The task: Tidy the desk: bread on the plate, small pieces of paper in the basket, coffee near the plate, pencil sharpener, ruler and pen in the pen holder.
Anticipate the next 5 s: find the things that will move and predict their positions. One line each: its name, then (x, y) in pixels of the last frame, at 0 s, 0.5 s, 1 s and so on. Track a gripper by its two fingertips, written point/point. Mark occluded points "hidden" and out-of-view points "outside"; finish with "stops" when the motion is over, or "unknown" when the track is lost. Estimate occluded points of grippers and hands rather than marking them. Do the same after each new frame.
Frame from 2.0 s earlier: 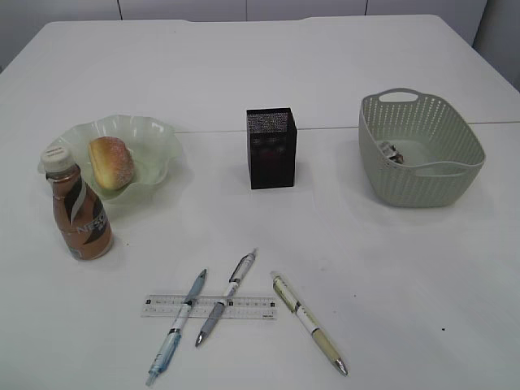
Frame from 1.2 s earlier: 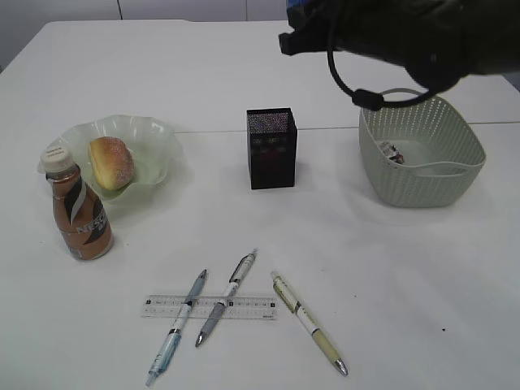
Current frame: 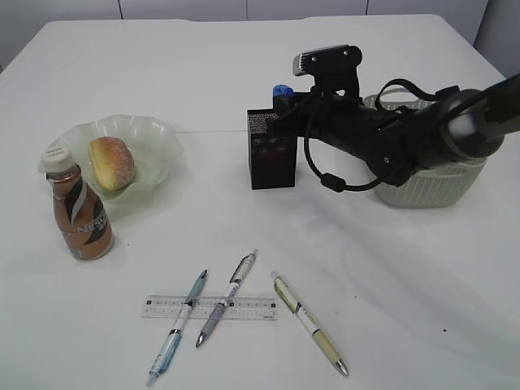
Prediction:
blue pencil sharpener: (283, 94) (278, 93) (276, 95) (276, 102) (277, 110) (277, 110) hidden hidden hidden hidden hidden
robot's right gripper: (279, 105)/(290, 102) (276, 105)/(286, 102) (273, 103)/(284, 100) (271, 113)/(282, 110) (274, 120)/(285, 116) (274, 120)/(285, 116) (272, 120)/(286, 115) (278, 107)/(294, 103) (277, 81)/(295, 78) (253, 131)/(270, 122) (254, 251)/(266, 235)

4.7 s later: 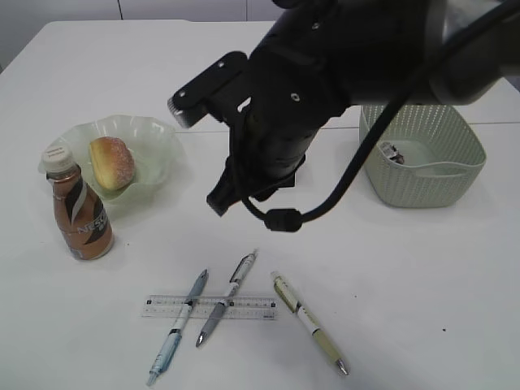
robot's right gripper: (250, 181)/(264, 168) (214, 270)/(225, 253) (191, 254)/(202, 238) (189, 298)/(205, 268) (190, 316)/(205, 286) (187, 319)/(200, 289) (184, 319)/(198, 290) (184, 318)/(197, 289) (187, 325)/(200, 296) (190, 326)/(203, 297) (189, 321)/(202, 291)

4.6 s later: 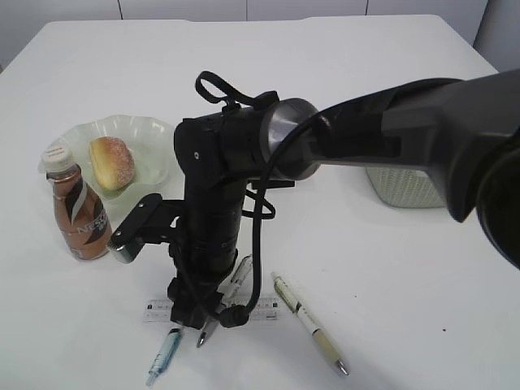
clear plastic ruler: (211, 310) (210, 309) (210, 309) (209, 309) (209, 309) (204, 308) (209, 306) (218, 306) (219, 310) (214, 299) (206, 281)
robot's right gripper: (191, 325)/(203, 295) (189, 322)/(202, 290) (188, 323)/(203, 289) (191, 322)/(205, 287) (188, 324)/(202, 290) (192, 327)/(205, 292) (193, 329)/(206, 295) (197, 320)/(205, 298) (199, 323)/(207, 301) (190, 307)/(201, 286) (188, 303)/(201, 283)

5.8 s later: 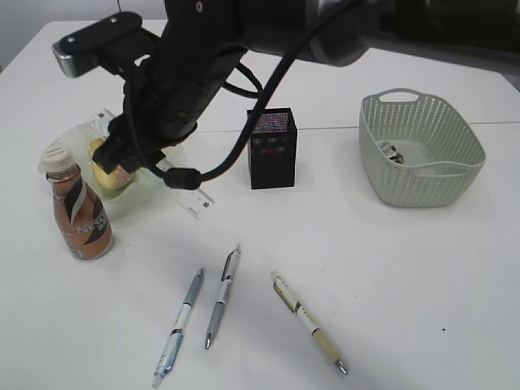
clear plastic ruler: (152, 163) (176, 104) (212, 60) (257, 46) (264, 62) (272, 79) (274, 87) (273, 91) (272, 94) (276, 103) (278, 134)
robot's right gripper: (129, 168)/(148, 153) (146, 107)/(167, 95) (198, 47)/(222, 37) (244, 17)/(268, 11) (261, 36)/(283, 31) (264, 68)/(284, 64) (262, 75)/(282, 72) (264, 83)/(283, 79) (264, 83)/(283, 79) (267, 83)/(290, 80) (266, 79)/(291, 77)

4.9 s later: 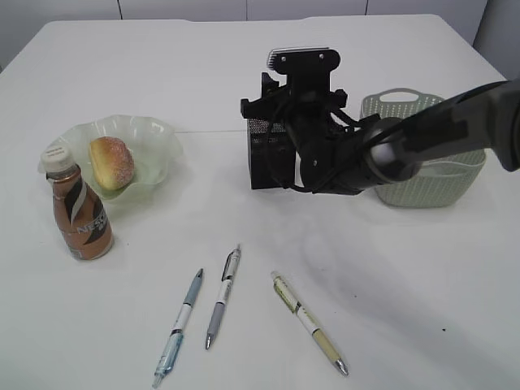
robot's right gripper: (267, 82)/(292, 80) (250, 67)/(276, 64) (244, 101)/(269, 91) (312, 214)/(338, 202) (331, 220)/(362, 212) (306, 286)/(335, 276) (284, 309)/(312, 296) (292, 304)/(318, 290) (293, 307)/(319, 293) (290, 308)/(316, 294) (294, 324)/(320, 309)

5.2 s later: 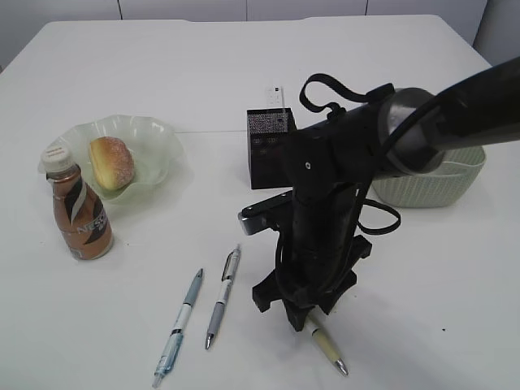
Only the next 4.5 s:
yellow and white pen: (310, 323) (310, 323) (310, 323) (311, 322) (315, 319) (309, 288) (294, 220) (280, 152) (293, 67) (269, 50)
robot's right gripper: (295, 326)/(320, 311) (293, 324)/(317, 308) (293, 325)/(317, 309) (297, 324)/(318, 309) (305, 319)/(310, 315) (298, 301)/(304, 297) (276, 243)/(282, 240) (275, 151)/(281, 147) (287, 71)/(293, 68) (267, 49)/(273, 46)

